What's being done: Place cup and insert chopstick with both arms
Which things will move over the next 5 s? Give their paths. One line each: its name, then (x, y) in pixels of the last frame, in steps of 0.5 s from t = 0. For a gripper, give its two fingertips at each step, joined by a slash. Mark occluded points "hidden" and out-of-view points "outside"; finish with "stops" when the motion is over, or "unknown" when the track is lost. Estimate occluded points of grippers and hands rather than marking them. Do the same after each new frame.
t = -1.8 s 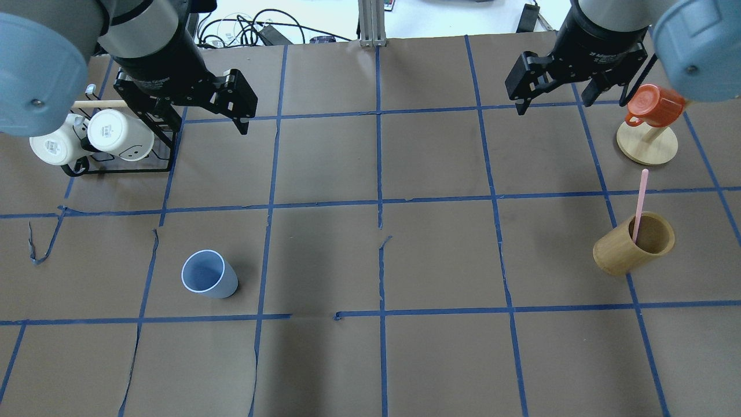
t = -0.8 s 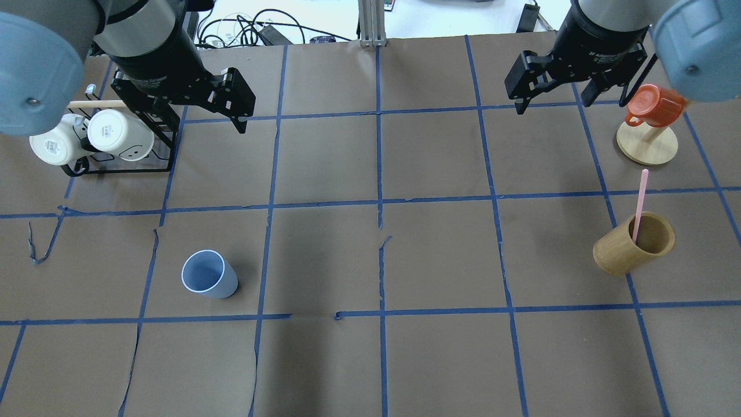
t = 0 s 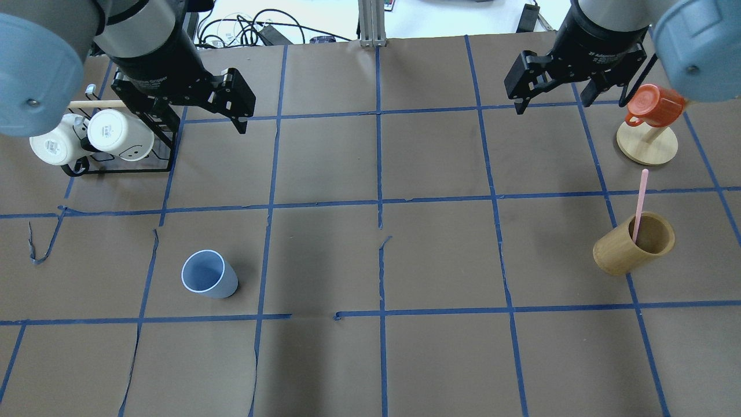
robot's right gripper: (521, 108)/(582, 102) (522, 108)/(583, 102) (522, 107)/(584, 100) (524, 107)/(585, 99) (525, 103)/(586, 96) (524, 106)/(585, 98) (522, 108)/(583, 100) (524, 104)/(585, 97) (524, 134)/(585, 125) (539, 153)/(586, 130) (609, 168)/(648, 142)

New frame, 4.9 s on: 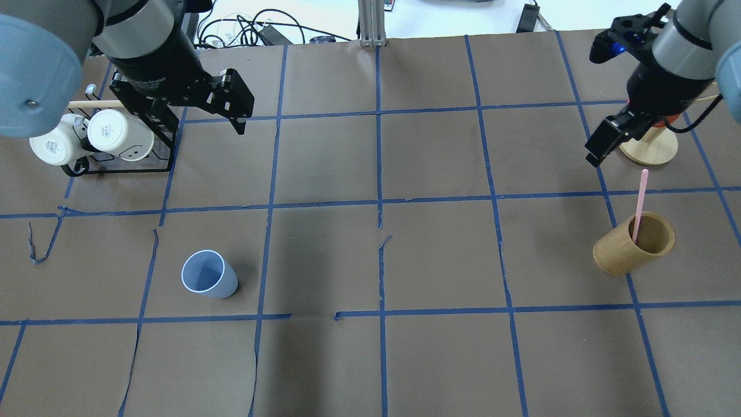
light blue cup: (210, 275) (210, 275) (210, 275) (210, 275) (210, 275) (210, 275) (210, 275) (212, 267) (253, 234) (338, 228) (366, 221)
pink chopstick: (638, 213) (638, 213) (638, 213) (638, 213) (638, 213) (643, 207) (650, 199) (660, 184) (665, 154) (639, 130) (599, 114)
robot's left gripper: (179, 128)/(240, 129) (179, 128)/(240, 129) (179, 128)/(240, 129) (179, 128)/(240, 129) (174, 143)/(234, 142) (186, 229)/(236, 227) (206, 269)/(248, 271) (227, 265)/(232, 265) (270, 226)/(273, 225) (359, 225)/(361, 225) (386, 227)/(390, 227)
robot's right gripper: (592, 161)/(632, 137) (633, 183)/(668, 155) (630, 190)/(662, 161) (630, 190)/(653, 170) (634, 190)/(643, 183) (637, 183)/(642, 180) (646, 170)/(650, 167) (667, 135)/(671, 133) (680, 100)/(685, 98) (648, 71)/(653, 69) (607, 51)/(612, 49)

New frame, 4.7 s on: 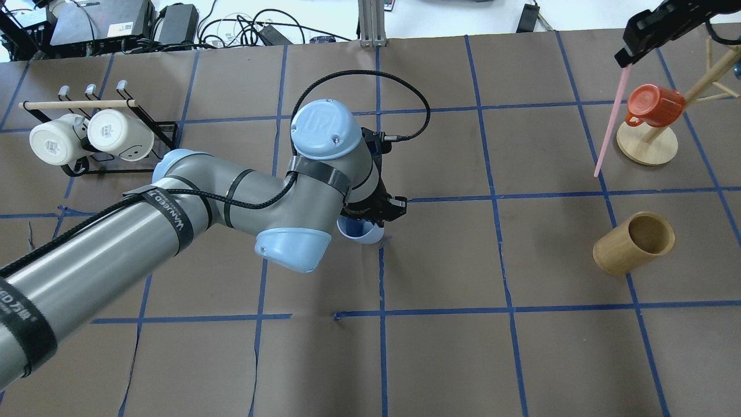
pink chopstick: (613, 117) (589, 111) (556, 113) (507, 127) (453, 146) (407, 168) (387, 178) (379, 182) (377, 186) stops
robot's left gripper: (377, 222)/(379, 222) (382, 225)/(397, 225) (333, 200)/(383, 204) (263, 191)/(321, 194) (196, 155)/(255, 158) (178, 153)/(238, 155) (178, 153)/(238, 155) (178, 153)/(238, 155) (175, 151)/(236, 148) stops
robot's right gripper: (623, 60)/(628, 59) (597, 50)/(602, 49) (576, 55)/(581, 54) (511, 72)/(516, 70) (458, 93)/(463, 91) (408, 123)/(413, 122) (387, 138)/(392, 137) (380, 138)/(385, 137) (377, 148)/(382, 147) (378, 152)/(382, 151) (377, 160)/(388, 159)

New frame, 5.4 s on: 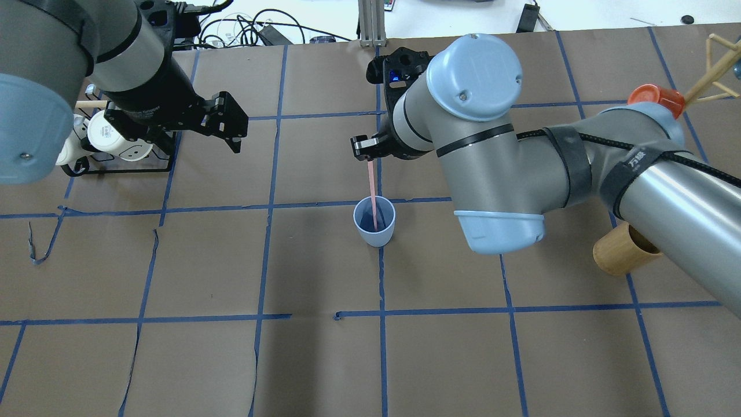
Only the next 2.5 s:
robot's right gripper: (372, 153)/(394, 149) (392, 131)/(425, 126) (469, 106)/(507, 101) (504, 94)/(565, 79) (517, 114)/(579, 101) (520, 105)/(582, 93)

